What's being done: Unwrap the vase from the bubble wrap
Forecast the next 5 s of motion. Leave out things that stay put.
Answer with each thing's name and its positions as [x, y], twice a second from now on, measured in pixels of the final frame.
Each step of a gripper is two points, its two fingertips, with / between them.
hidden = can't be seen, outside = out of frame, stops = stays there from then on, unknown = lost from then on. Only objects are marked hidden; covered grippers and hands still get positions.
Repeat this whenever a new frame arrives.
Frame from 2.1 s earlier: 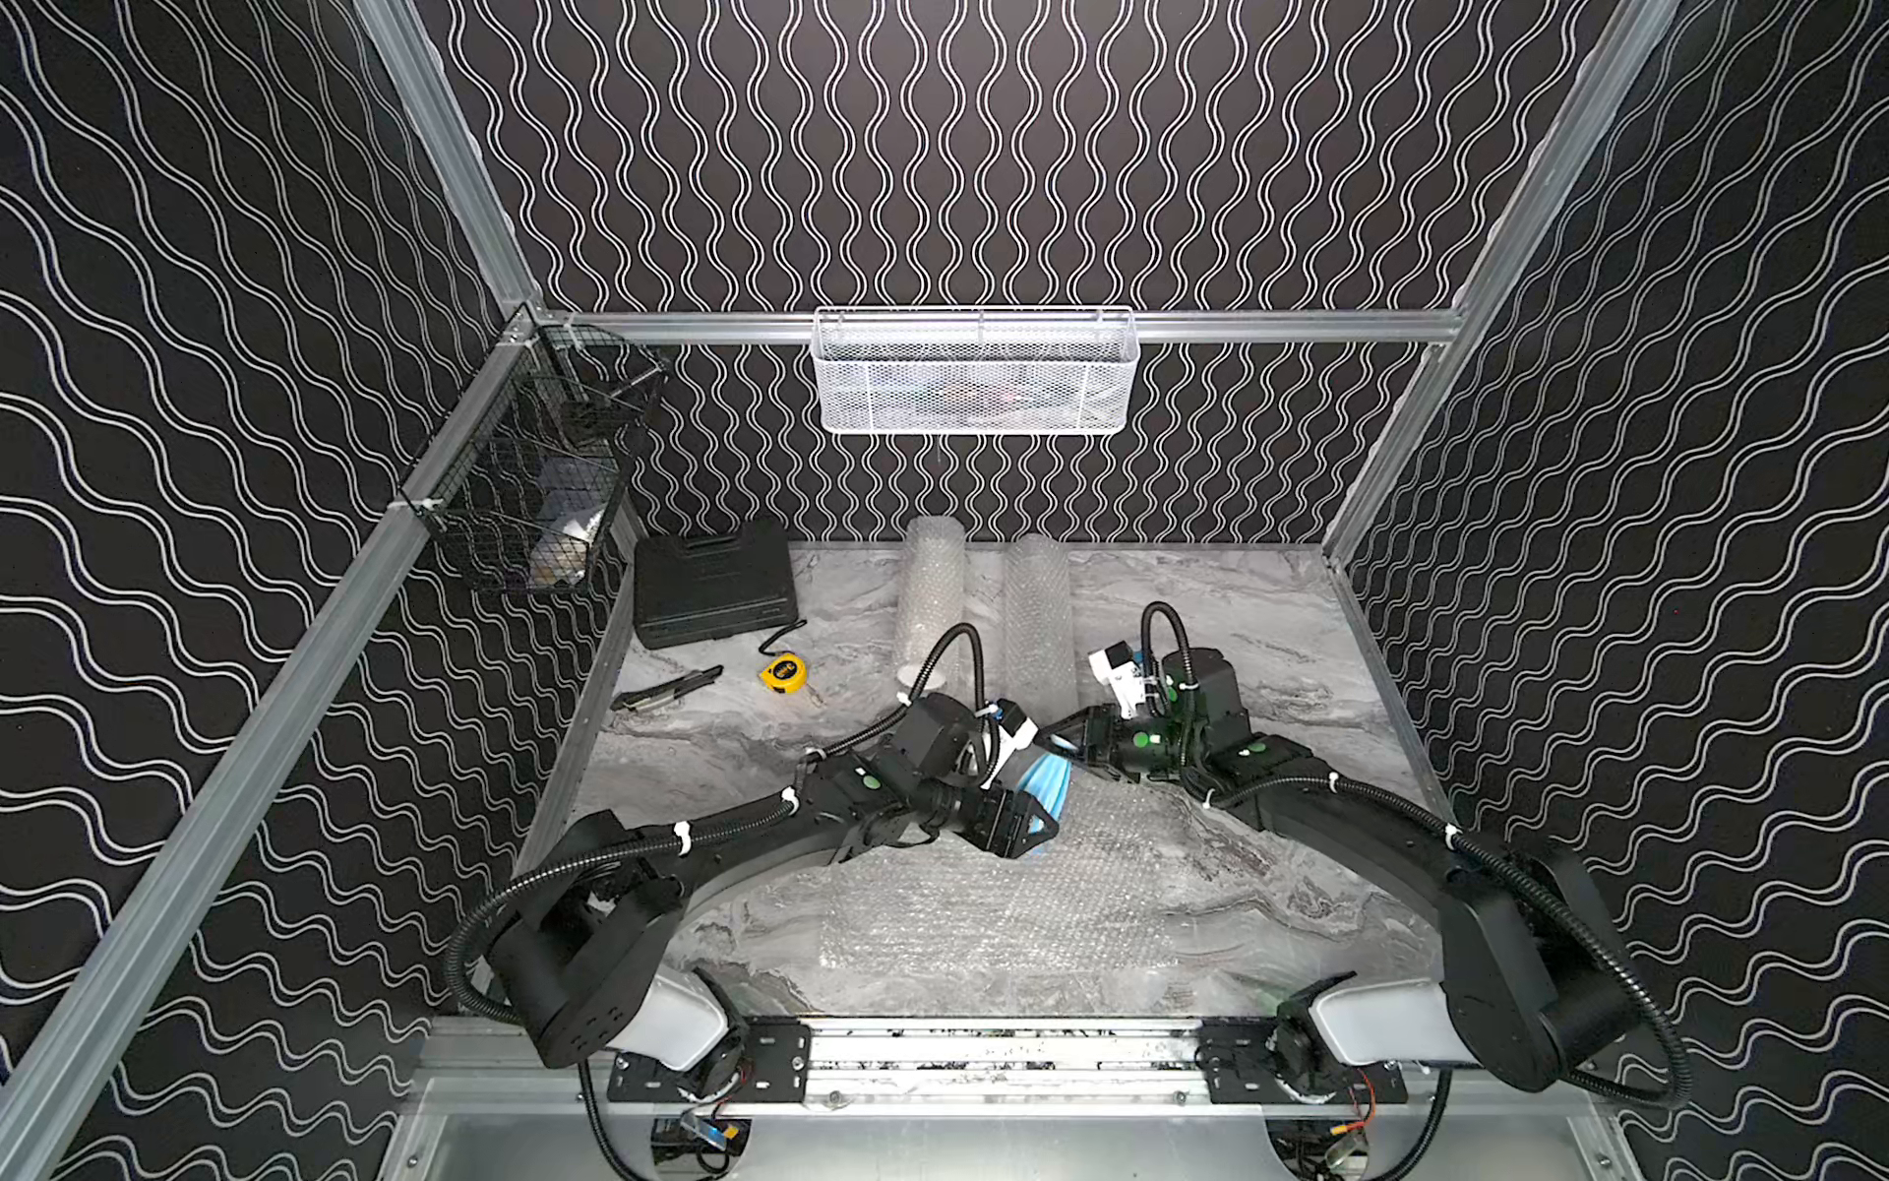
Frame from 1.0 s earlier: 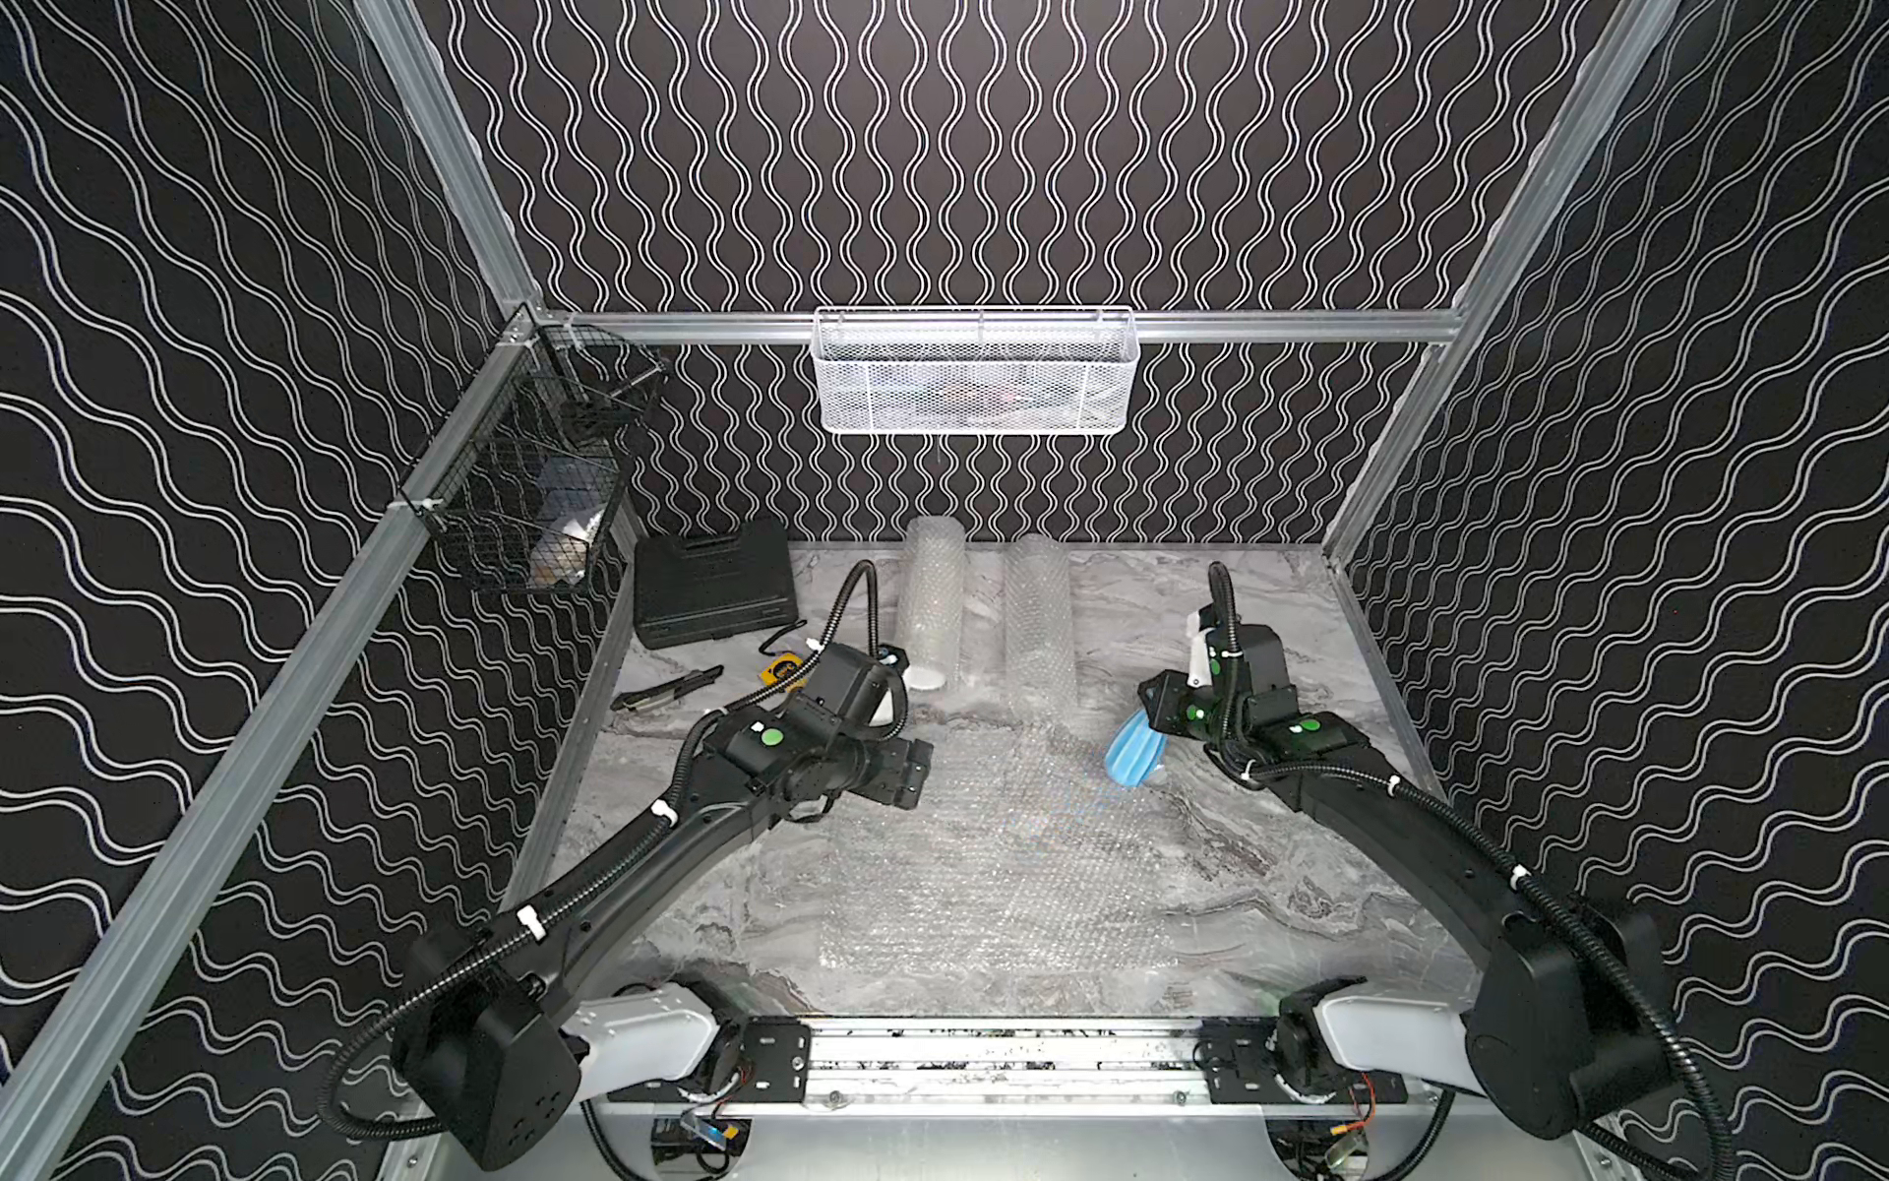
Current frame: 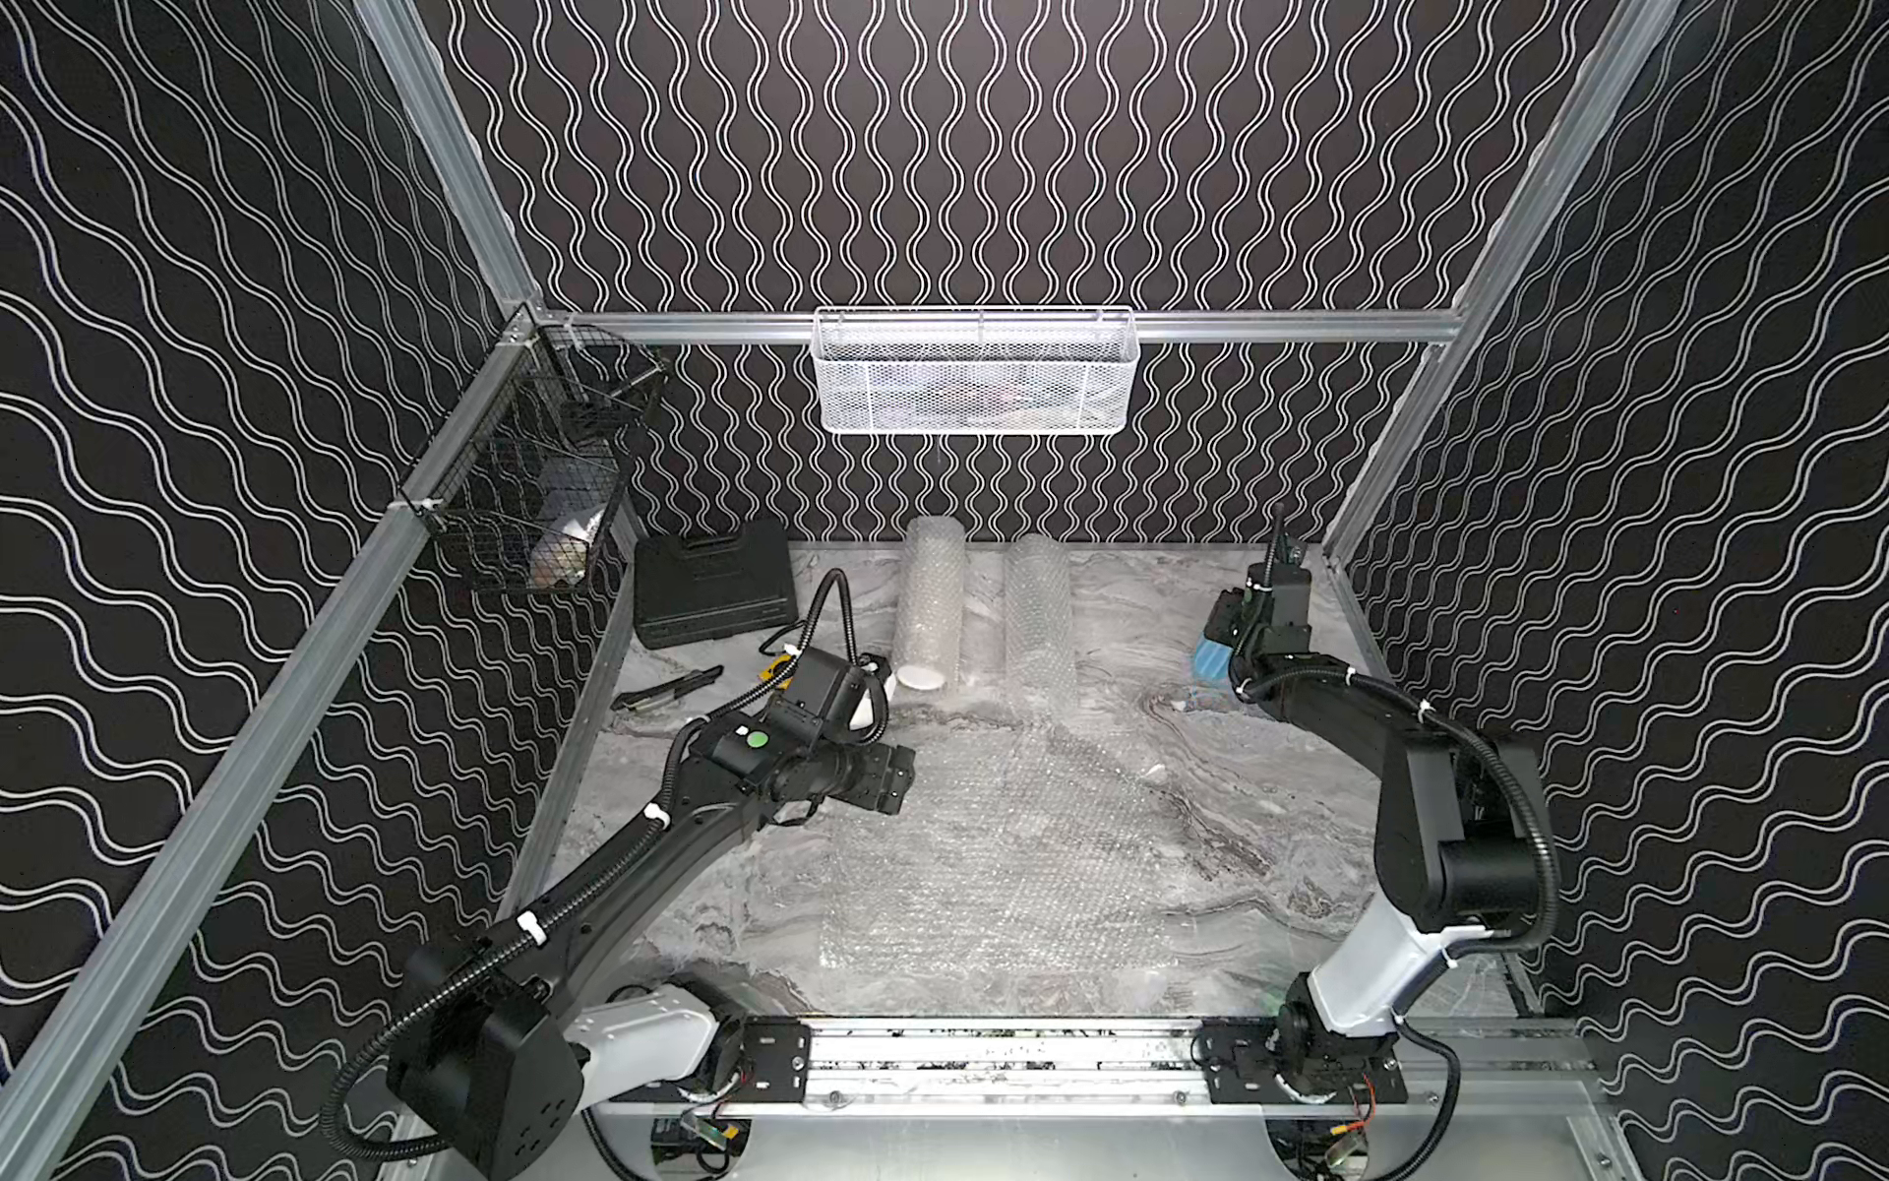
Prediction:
clear bubble wrap sheet: [998, 847] [998, 847] [998, 847] [998, 847] [998, 847] [998, 847] [998, 847] [998, 847] [1003, 845] [1044, 837] [1120, 829]
robot's right gripper: [1236, 599]/[1255, 605] [1241, 571]/[1259, 577] [1237, 574]/[1255, 579] [1228, 579]/[1266, 590] [1243, 561]/[1300, 579] [1209, 631]/[1262, 654] [1160, 784]/[1202, 803] [1138, 832]/[1162, 842] [1140, 839]/[1145, 841] [1181, 811]/[1182, 812] [1249, 792]/[1250, 792]

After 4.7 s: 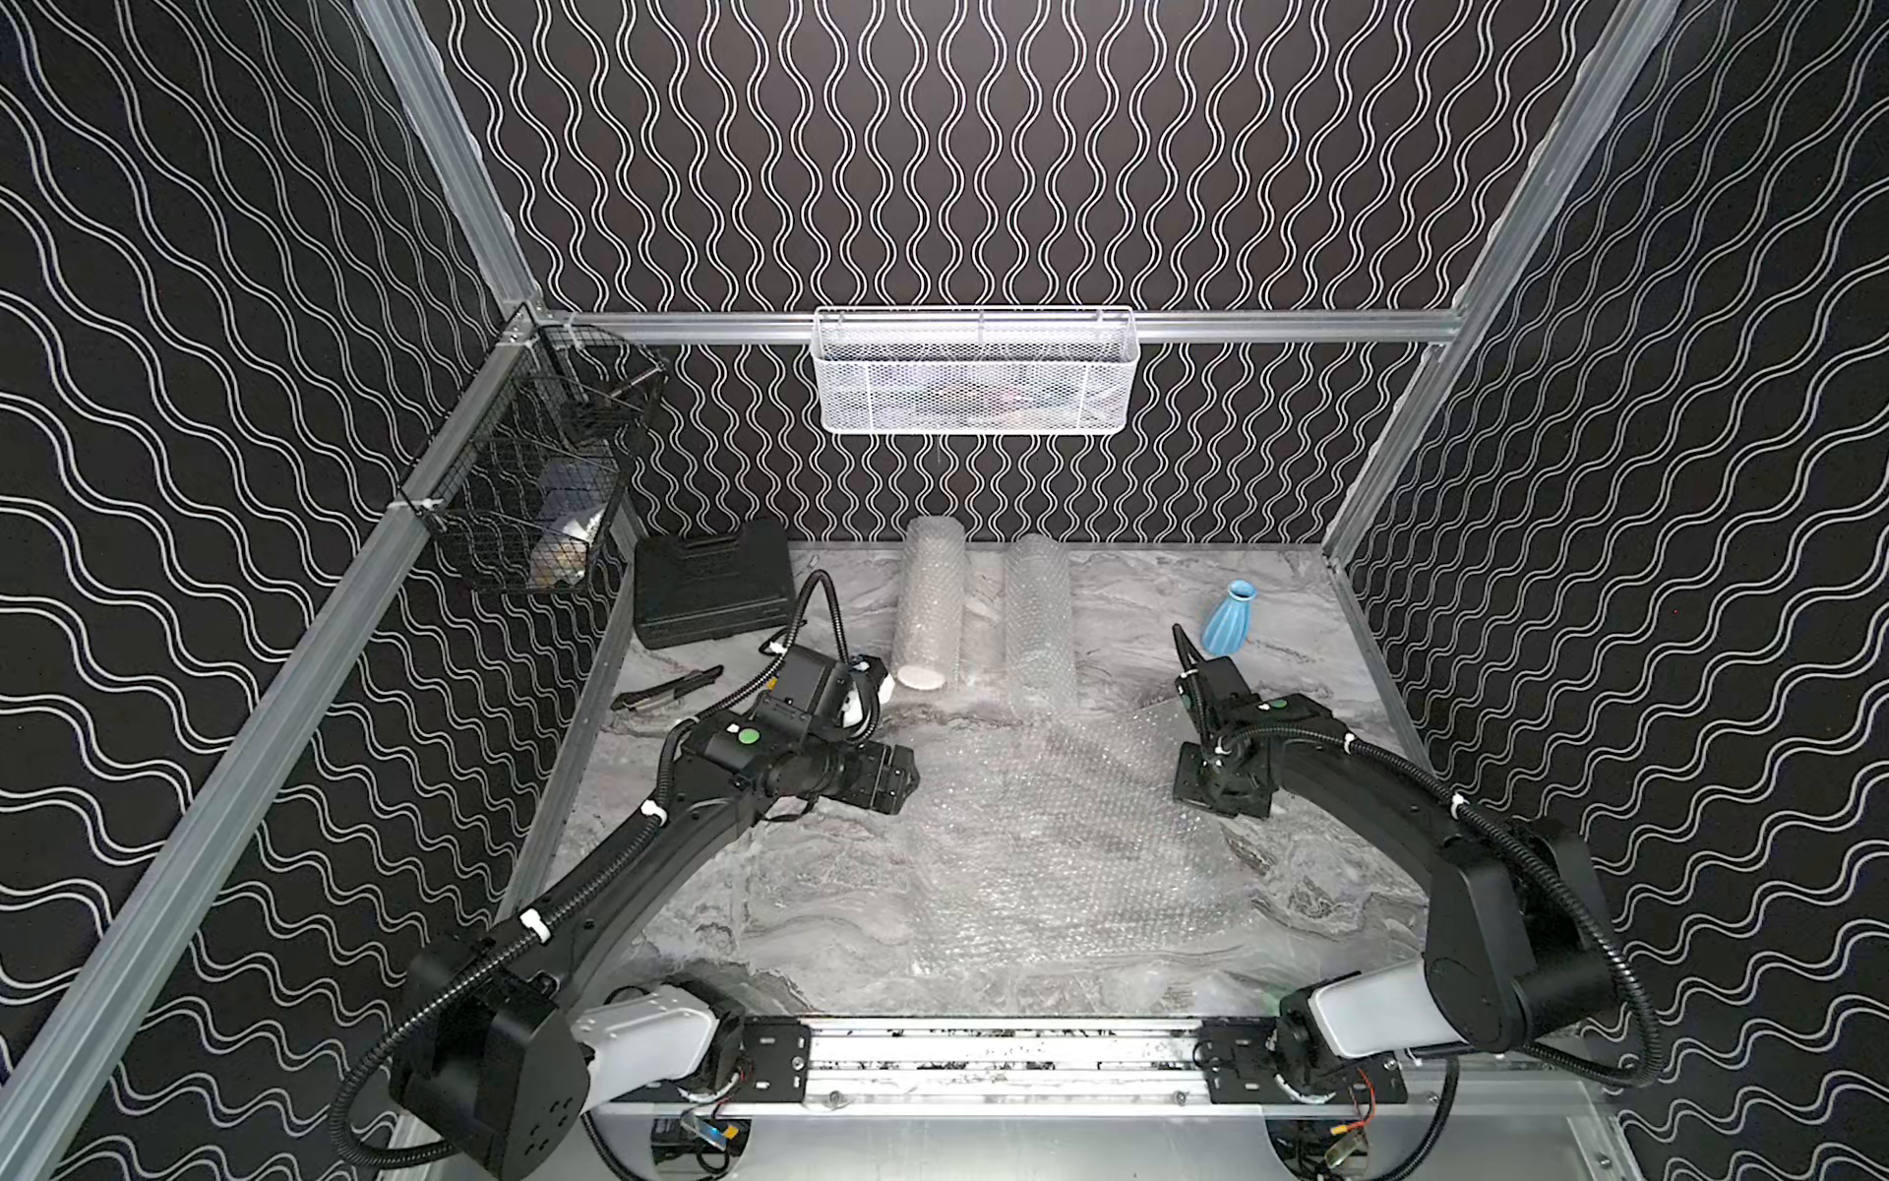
clear bubble wrap sheet: [1068, 833] [1154, 827] [1237, 830] [1256, 830] [1275, 830] stops
tall white ribbed vase: [930, 605] [930, 605] [930, 605] [930, 605] [930, 605] [930, 605] [930, 605] [928, 611] [926, 661] [924, 740] [949, 776]
clear bubble wrap sheet: [930, 602] [930, 602] [930, 602] [930, 602] [930, 602] [930, 602] [930, 602] [928, 609] [926, 659] [924, 735] [949, 770]
robot's left gripper: [856, 765]/[917, 781] [866, 768]/[925, 782] [865, 766]/[925, 781] [859, 762]/[921, 776] [854, 687]/[921, 688] [869, 635]/[934, 629] [890, 626]/[948, 613] [904, 633]/[957, 616] [885, 684]/[936, 666] [893, 771]/[950, 754] [912, 836]/[974, 818]
robot's right gripper: [1208, 801]/[1209, 801] [1284, 790]/[1285, 791] [1375, 790]/[1376, 790] [1404, 773]/[1455, 791] [1322, 727]/[1378, 758] [1220, 726]/[1260, 757] [1194, 725]/[1230, 756] [1181, 732]/[1217, 763] [1148, 742]/[1187, 768] [1116, 759]/[1156, 781] [1077, 775]/[1118, 793]

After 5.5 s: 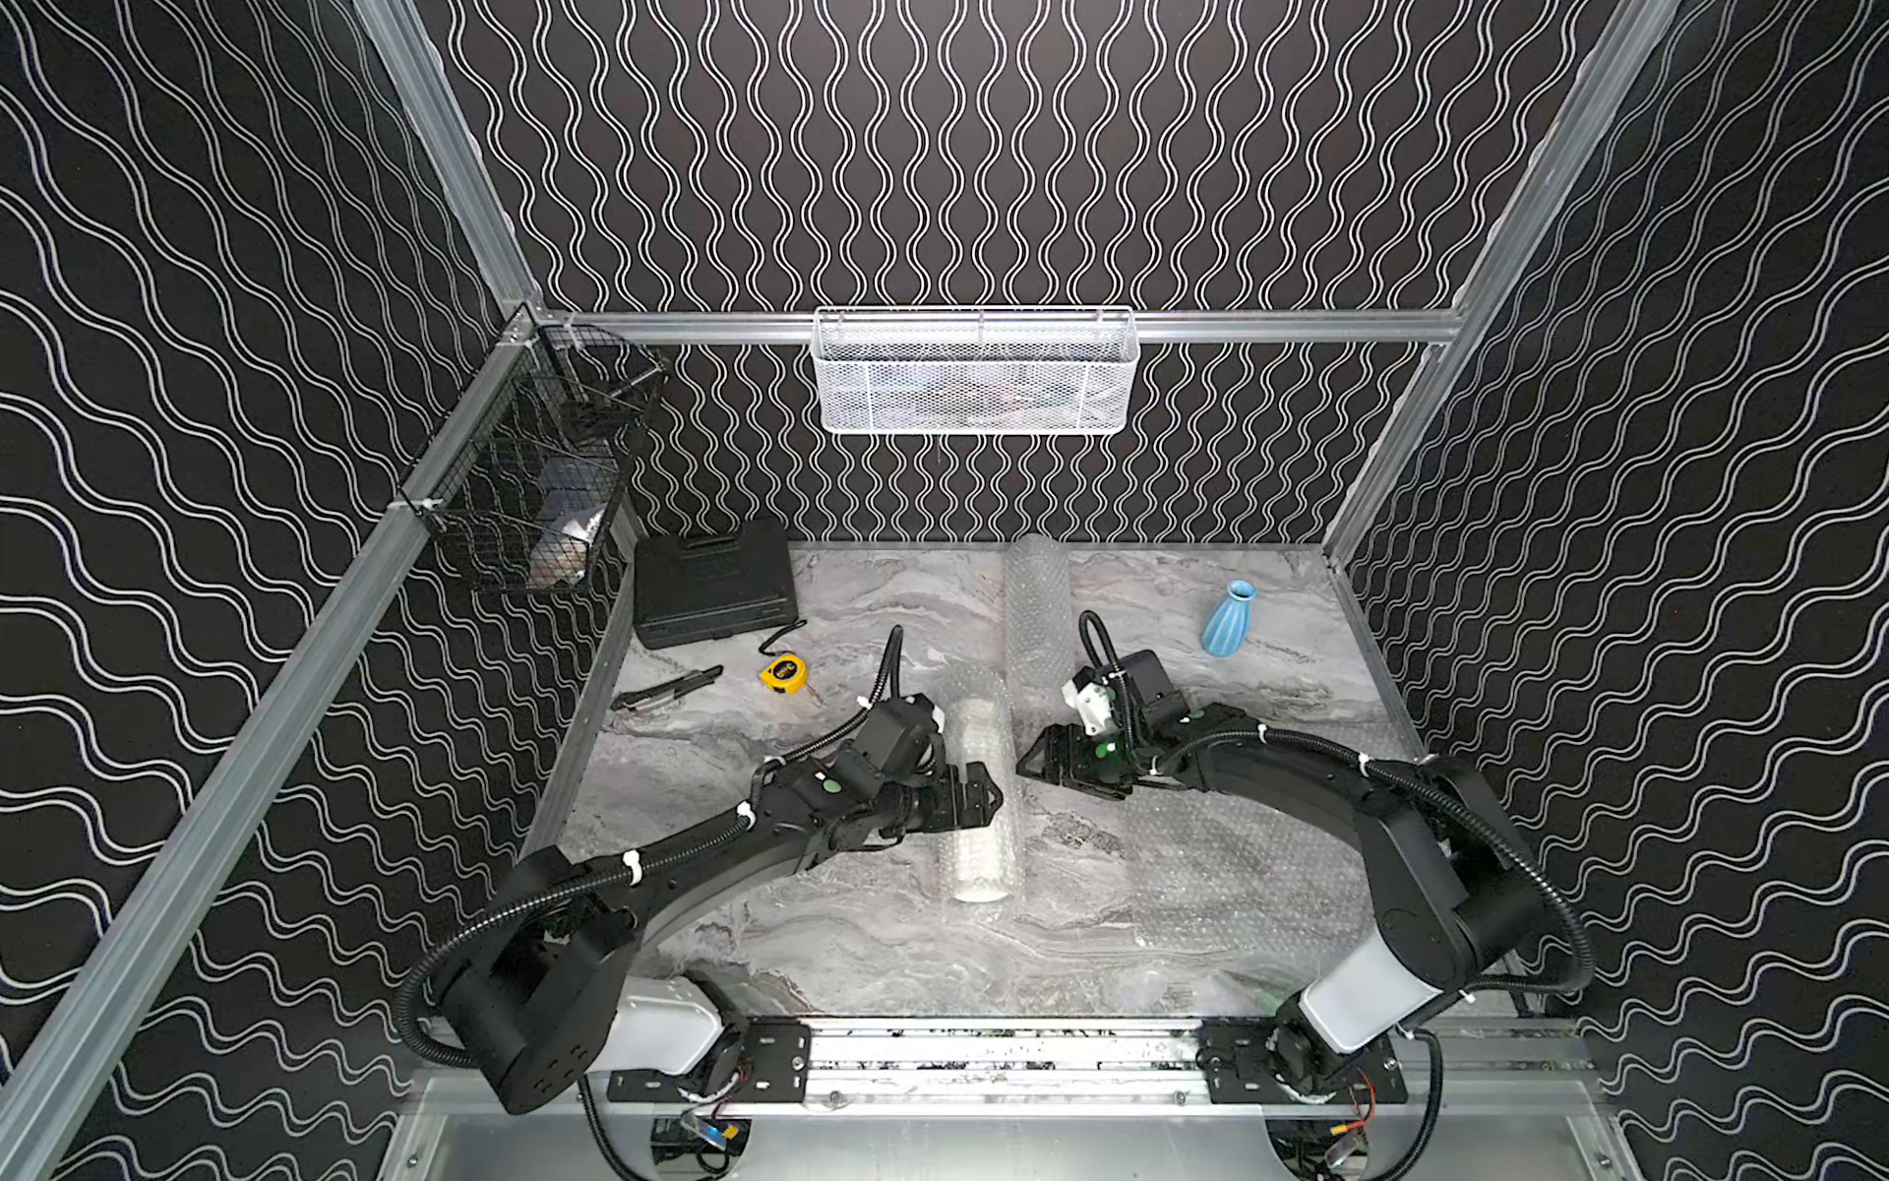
robot's left gripper: [935, 808]/[1001, 799] [936, 822]/[992, 818] [916, 799]/[980, 801] [916, 784]/[969, 776] [924, 784]/[973, 774] [936, 784]/[976, 775] [940, 787]/[981, 778] stops
robot's right gripper: [1020, 769]/[1062, 781] [1001, 773]/[1037, 782] [1005, 776]/[1042, 784] [1004, 769]/[1041, 777] [1004, 766]/[1042, 774] [992, 740]/[1034, 745] [986, 731]/[1024, 728] [986, 733]/[1019, 727] [1002, 728]/[1026, 722] stops

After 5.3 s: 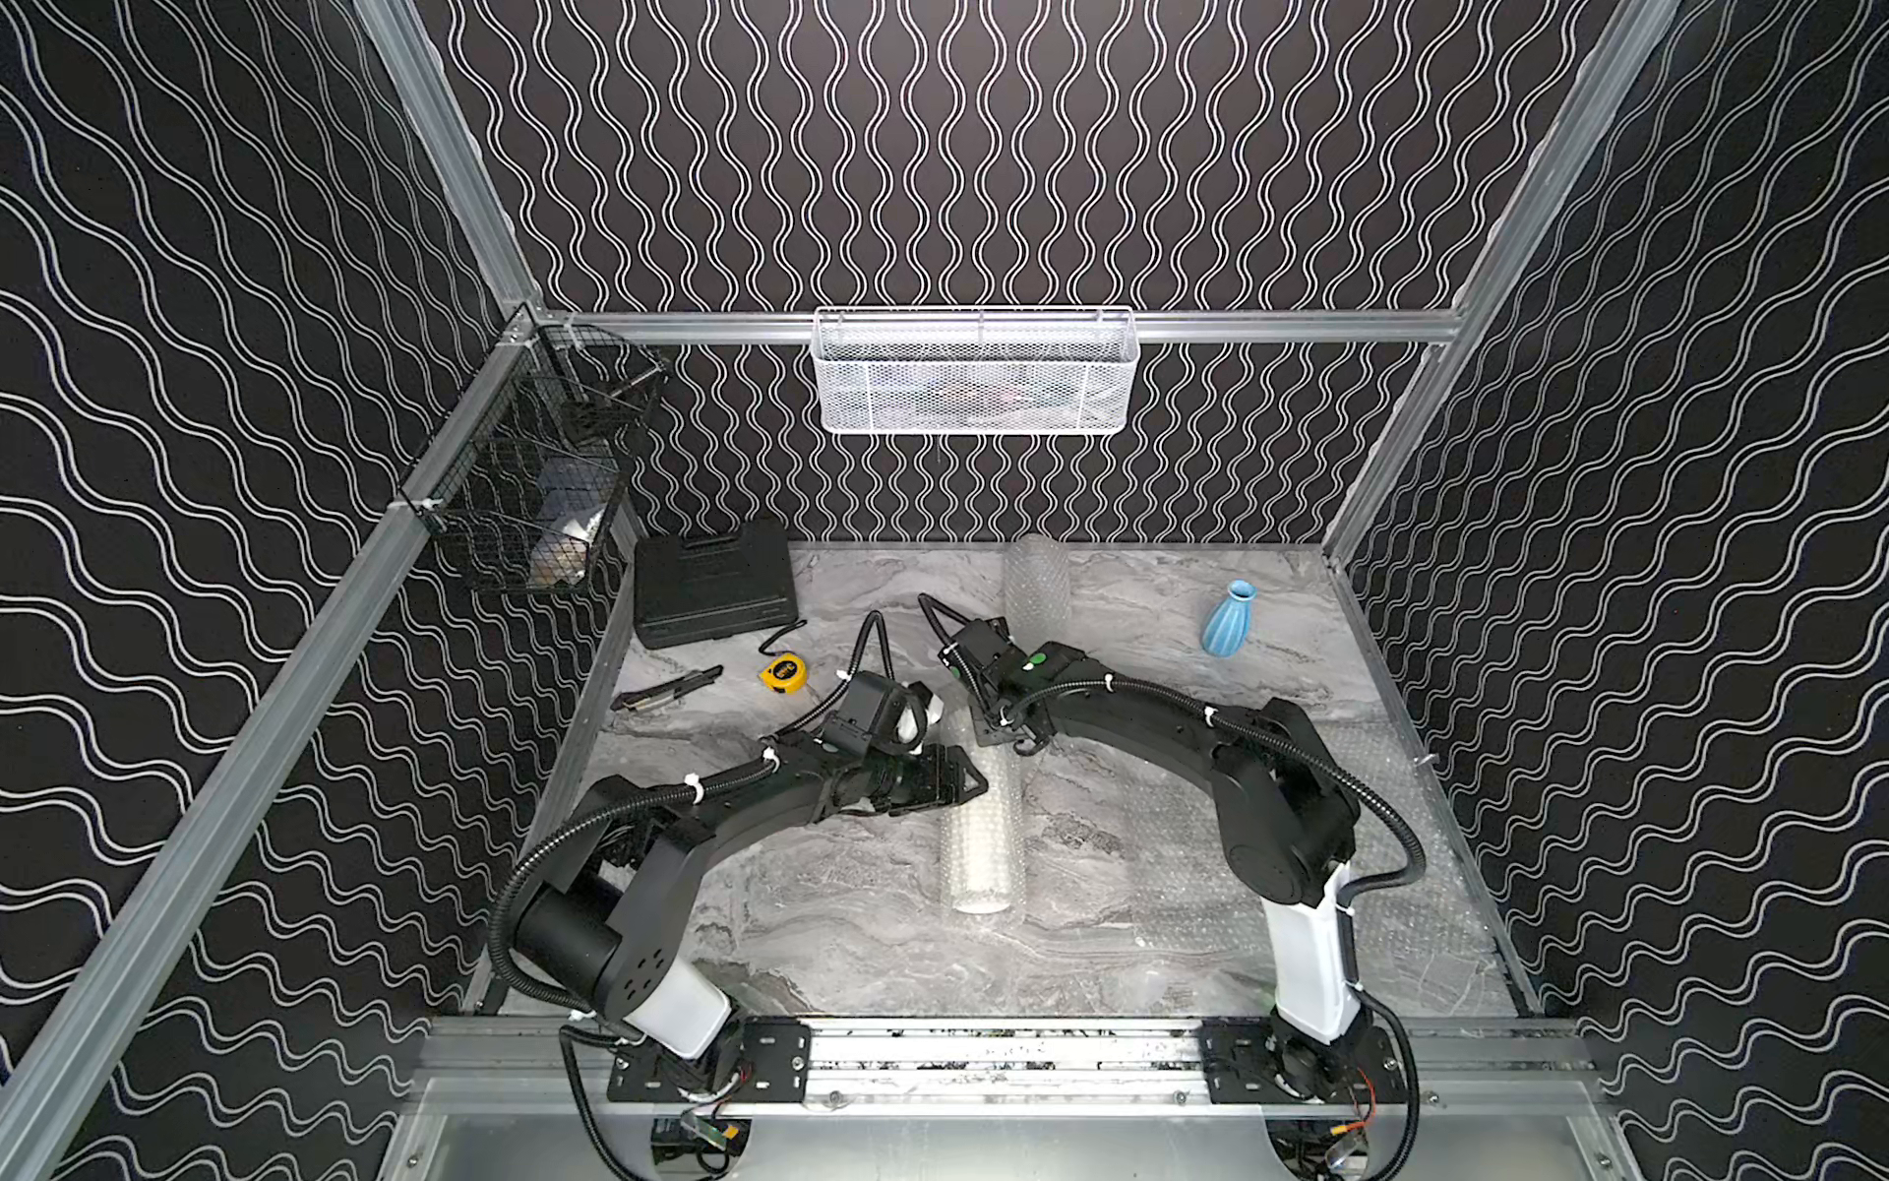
robot's right gripper: [1002, 717]/[1023, 712] [1006, 714]/[1018, 713] [1016, 711]/[1027, 711] [1014, 729]/[1042, 733] [1004, 751]/[1033, 752] [1006, 781]/[1034, 778] [1013, 800]/[1040, 793] [1003, 826]/[1026, 819] [1006, 853]/[1026, 845] [1013, 860]/[1019, 858] [1031, 871]/[1032, 870]

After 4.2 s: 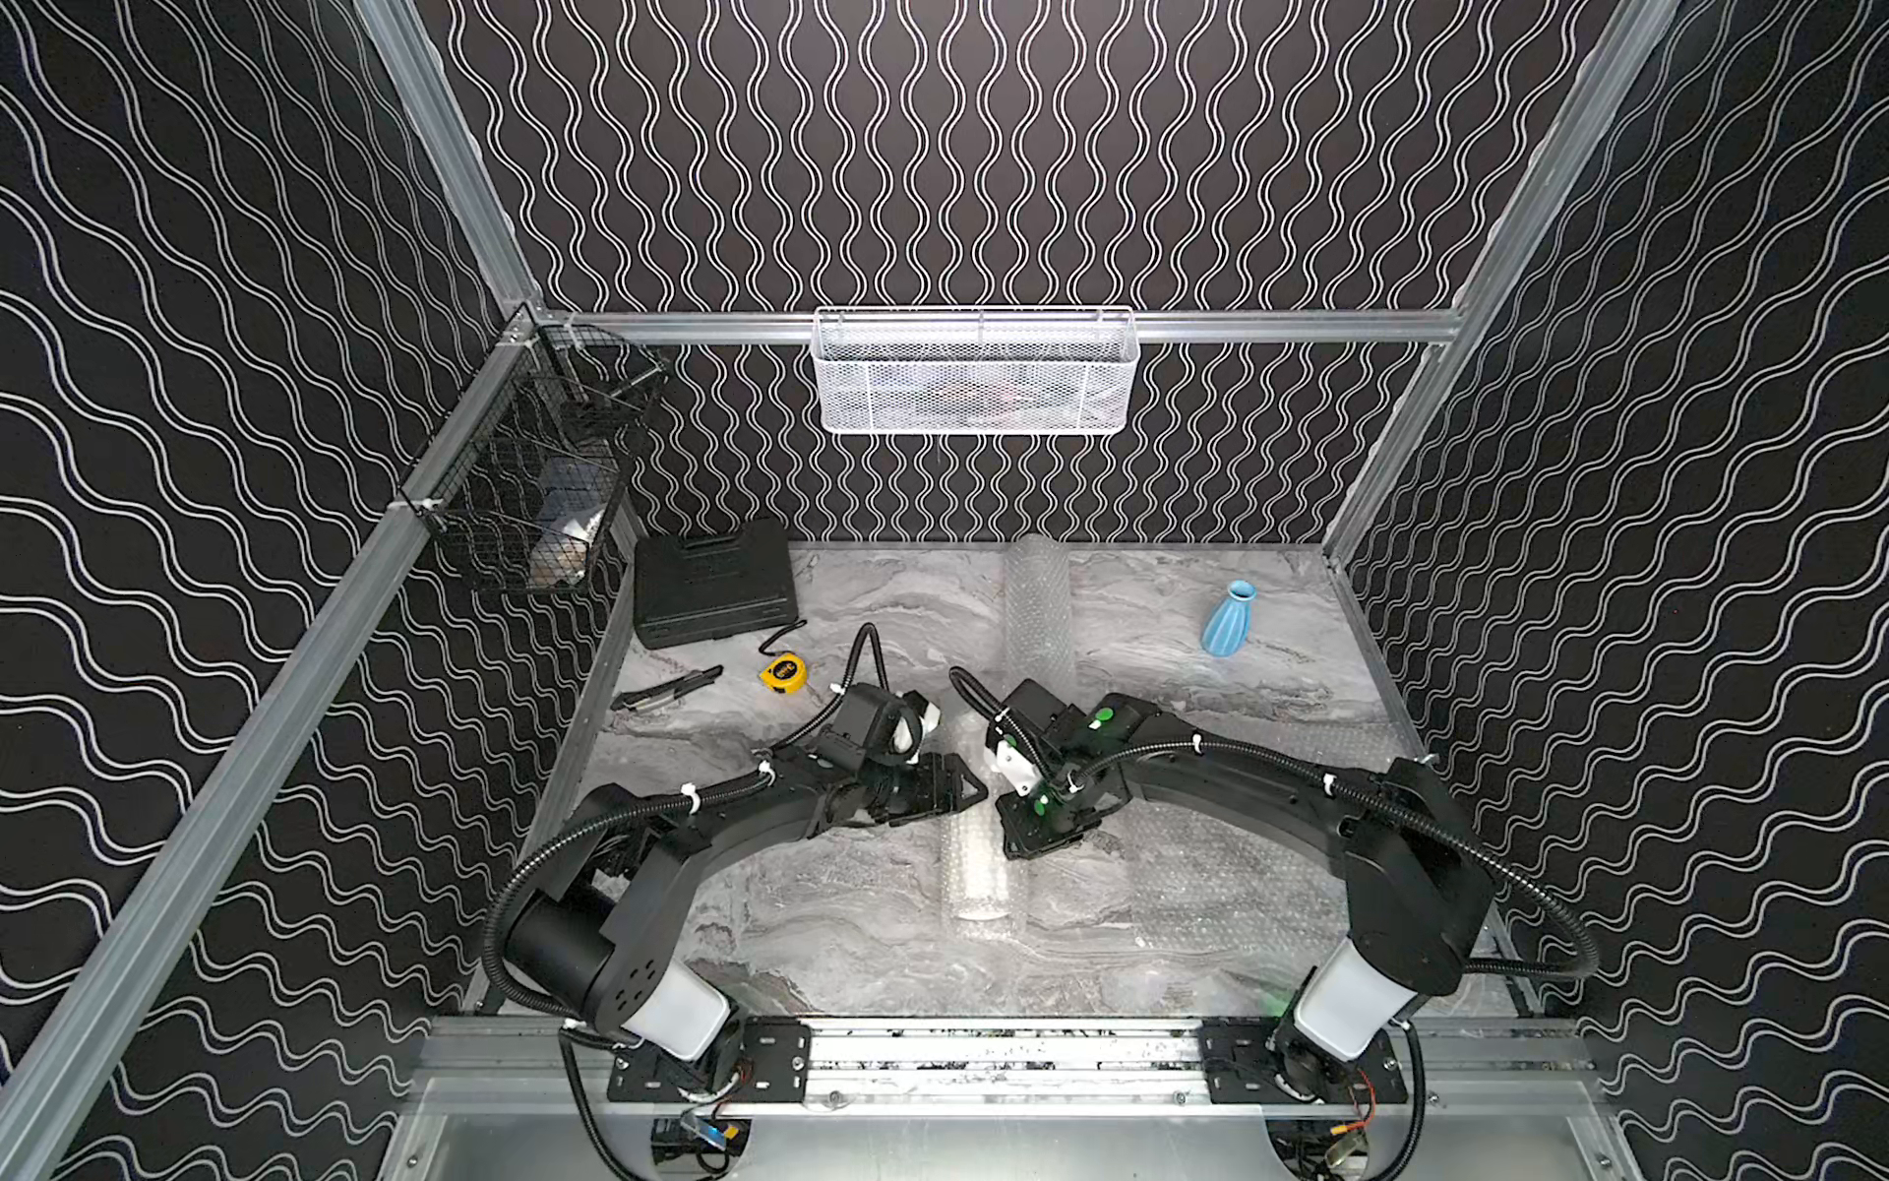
clear bubble wrap sheet: [983, 809] [983, 809] [985, 809] [998, 809] [1002, 809] [1003, 809] [1005, 808] [1011, 803] stops
robot's right gripper: [1009, 857]/[1025, 850] [1015, 861]/[1018, 860] [1033, 869]/[1035, 869] [1048, 840]/[1069, 839] [1035, 816]/[1065, 821] [1043, 810]/[1047, 811] [1037, 786]/[1038, 786] [1042, 769]/[1043, 769] [1051, 747]/[1052, 747] stops

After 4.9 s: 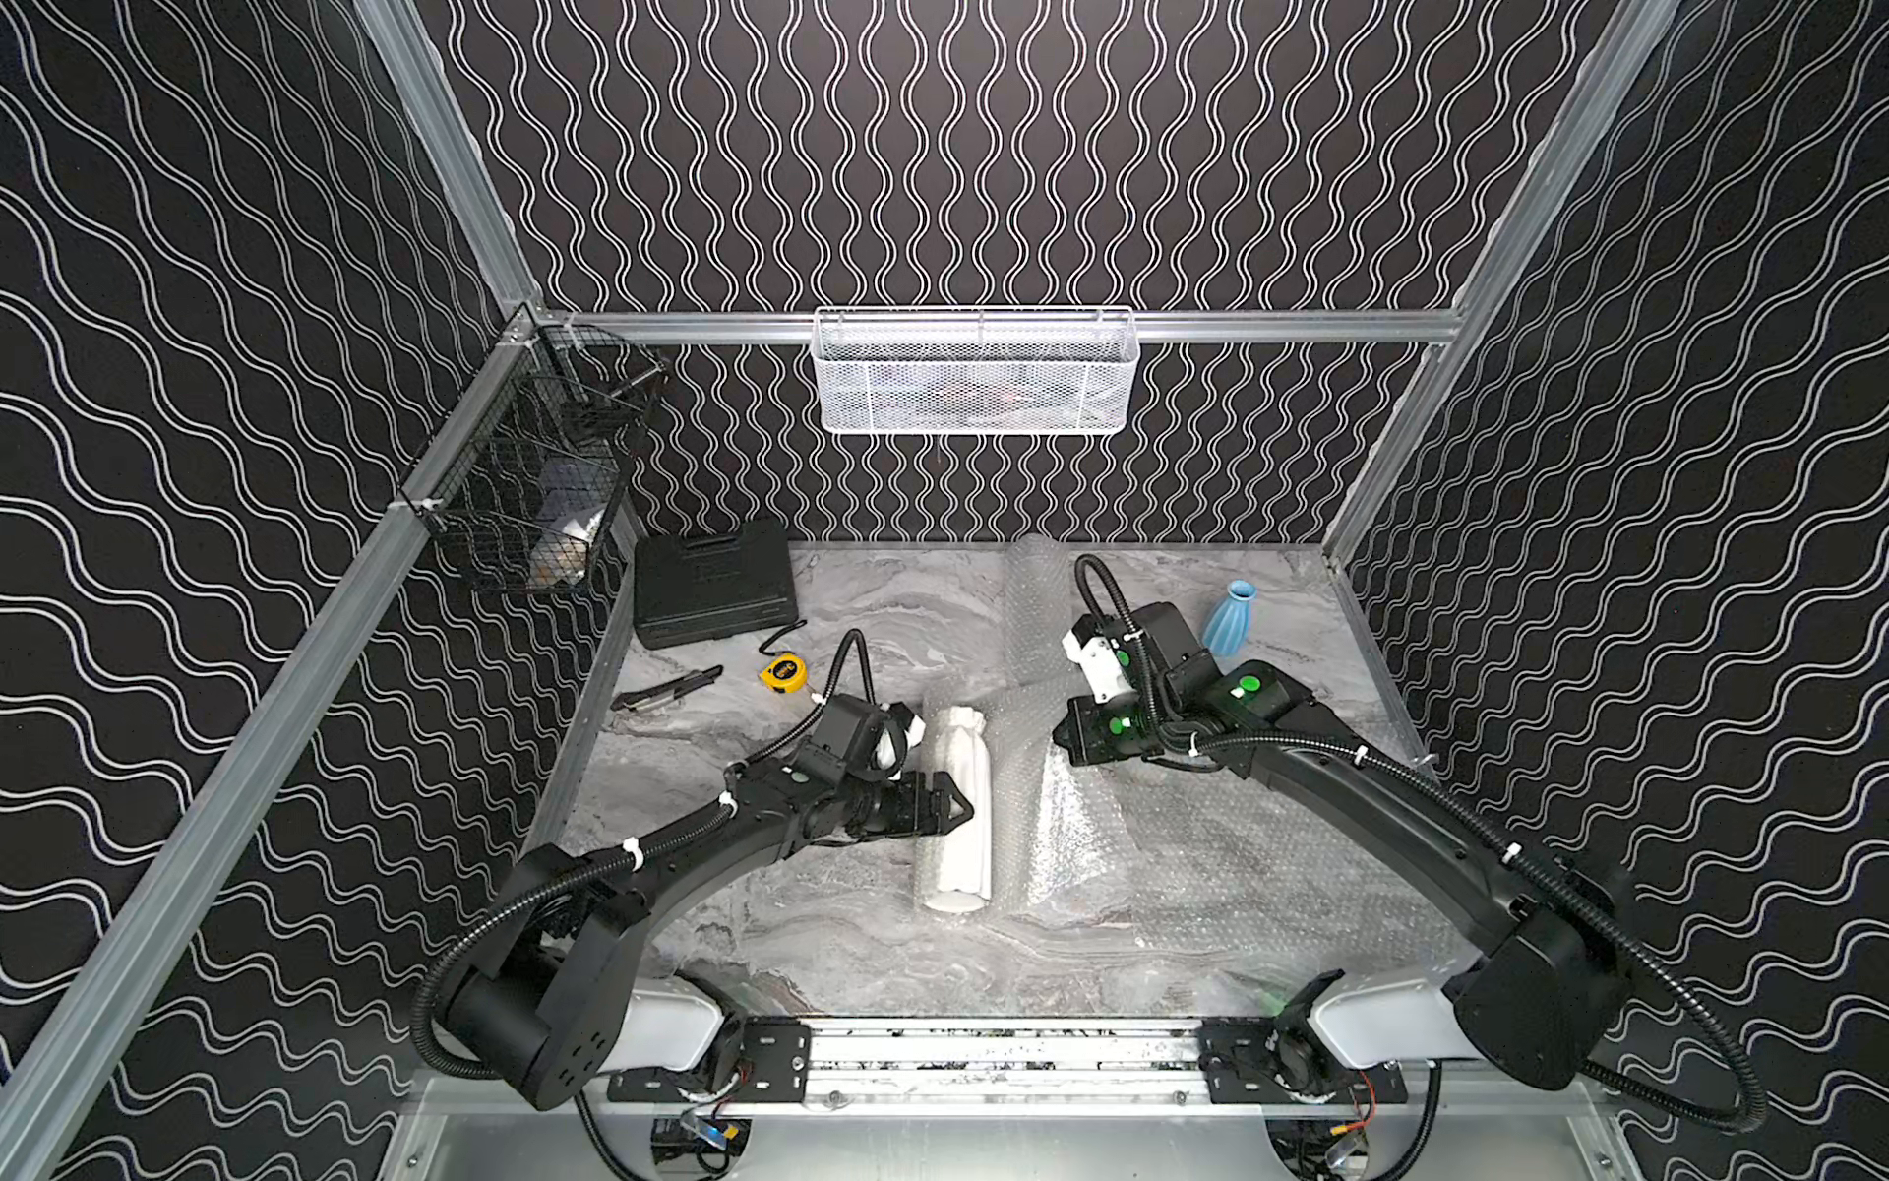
clear bubble wrap sheet: [1021, 803] [1021, 803] [1020, 803] [1010, 806] [995, 810] [977, 813] [965, 814] [957, 815] [956, 815] [959, 817] [971, 822]
robot's left gripper: [918, 819]/[972, 813] [914, 821]/[967, 817] [911, 816]/[966, 812] [891, 765]/[953, 769] [924, 796]/[985, 795] [926, 820]/[988, 816] [939, 828]/[998, 819] [948, 840]/[1006, 832] [936, 841]/[990, 836] [926, 830]/[982, 830] [910, 840]/[967, 840]
robot's right gripper: [1056, 737]/[1057, 737] [1063, 736]/[1064, 735] [1066, 739]/[1067, 739] [1067, 748]/[1069, 748] [1065, 746]/[1066, 746] [1062, 747]/[1064, 747] [1062, 751]/[1063, 750] [1059, 753]/[1060, 753] [1062, 752]/[1063, 752] [1068, 755]/[1095, 751] [1087, 765]/[1136, 757]

